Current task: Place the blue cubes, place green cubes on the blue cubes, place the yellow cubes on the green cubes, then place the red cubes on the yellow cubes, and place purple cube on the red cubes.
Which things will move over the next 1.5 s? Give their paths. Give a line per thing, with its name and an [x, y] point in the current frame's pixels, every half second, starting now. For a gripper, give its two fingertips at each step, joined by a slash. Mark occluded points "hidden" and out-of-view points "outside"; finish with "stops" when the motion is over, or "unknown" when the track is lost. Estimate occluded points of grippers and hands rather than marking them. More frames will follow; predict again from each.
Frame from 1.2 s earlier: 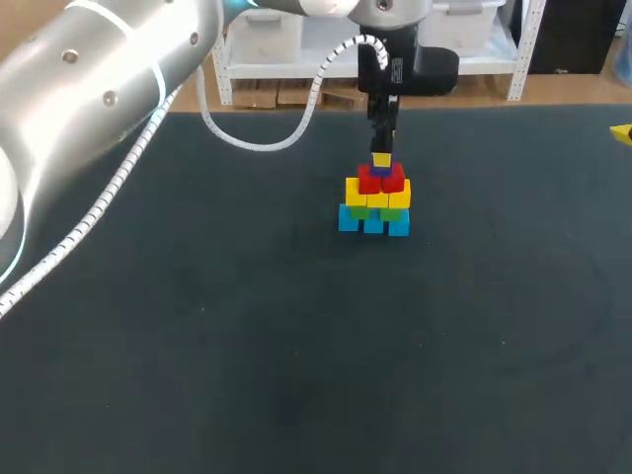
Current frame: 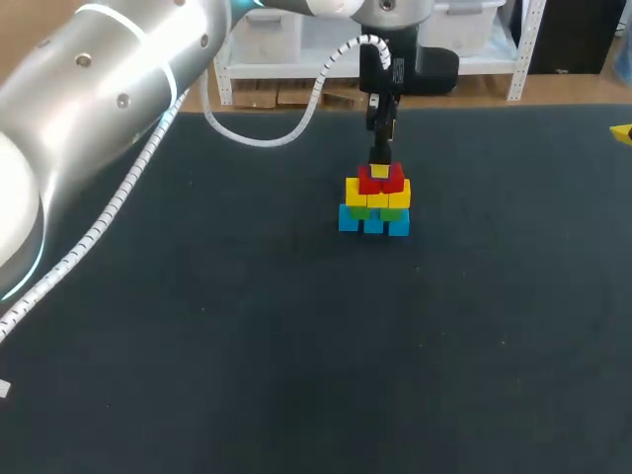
robot's left gripper: [386, 139]/[381, 173] [367, 107]/[363, 145] [308, 104]/[304, 141] [246, 104]/[246, 142]

